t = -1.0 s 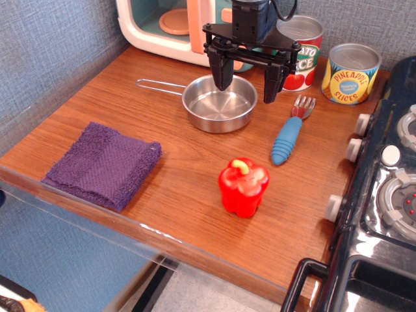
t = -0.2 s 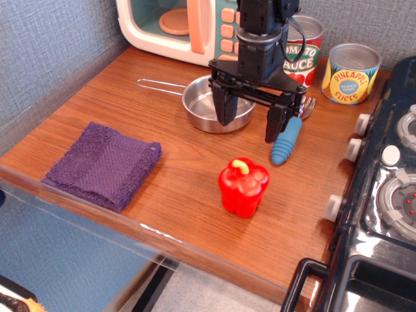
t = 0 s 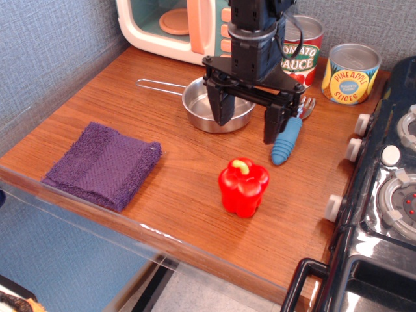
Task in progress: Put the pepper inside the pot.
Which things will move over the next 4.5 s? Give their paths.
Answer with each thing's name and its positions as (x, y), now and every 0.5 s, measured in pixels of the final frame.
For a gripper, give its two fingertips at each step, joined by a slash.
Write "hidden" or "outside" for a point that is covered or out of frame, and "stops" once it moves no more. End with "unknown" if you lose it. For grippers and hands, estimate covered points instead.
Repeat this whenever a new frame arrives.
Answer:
red bell pepper: (243, 187) (243, 187) (243, 187) (254, 190) (256, 164) (253, 104) (237, 94) (217, 96) stops
black robot gripper: (222, 124)/(268, 142) (224, 154)/(273, 178) (224, 174)/(270, 199) (236, 178)/(257, 189) (240, 155)/(253, 159) (238, 94)/(251, 96) (226, 77)/(243, 79) (212, 71)/(234, 74) (235, 31)/(285, 40) (252, 57)/(304, 70)

